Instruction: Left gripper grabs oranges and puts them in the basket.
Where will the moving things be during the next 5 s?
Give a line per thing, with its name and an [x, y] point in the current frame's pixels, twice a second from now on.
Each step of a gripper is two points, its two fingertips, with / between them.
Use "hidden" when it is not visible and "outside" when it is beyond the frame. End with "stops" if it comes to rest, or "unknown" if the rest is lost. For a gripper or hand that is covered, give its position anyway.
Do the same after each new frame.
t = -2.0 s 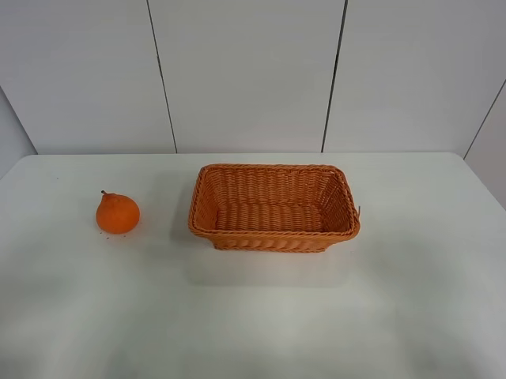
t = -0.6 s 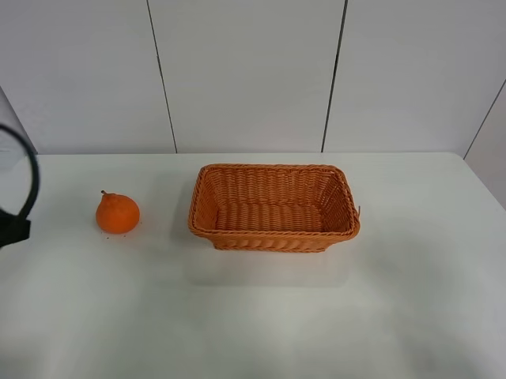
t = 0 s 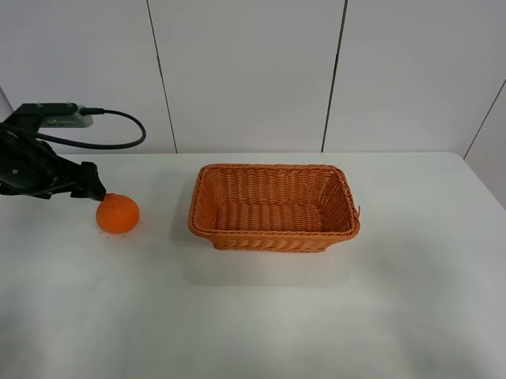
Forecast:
orange: [118, 213] [118, 213] [116, 214] [113, 217] [108, 212] [95, 177] [115, 153] [185, 154] [254, 167] [265, 188] [264, 204]
black robot gripper: [103, 201]/[47, 198] [130, 201]/[85, 198] [142, 213]/[98, 208] [128, 219]/[99, 212] [112, 212]/[101, 204] [99, 176]/[83, 168] [119, 152]/[104, 144] [188, 153]/[175, 145] [257, 165]/[244, 157] [268, 186]/[255, 179] [267, 202]/[255, 194]

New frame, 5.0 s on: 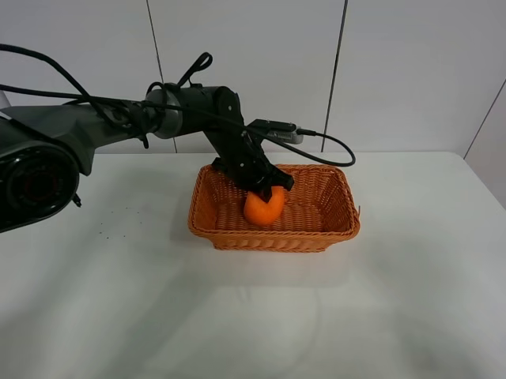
orange: [264, 204] [264, 204] [264, 204] [268, 207] [272, 211] stops
black robot gripper: [267, 202]/[255, 194] [267, 203]/[255, 195] [278, 206]/[246, 193] [282, 196]/[248, 184] [285, 186]/[250, 174] [260, 156]/[221, 141] [220, 135]/[180, 122] [156, 122]/[114, 117] [117, 105]/[72, 106] [96, 87]/[49, 90] [45, 65]/[7, 70]

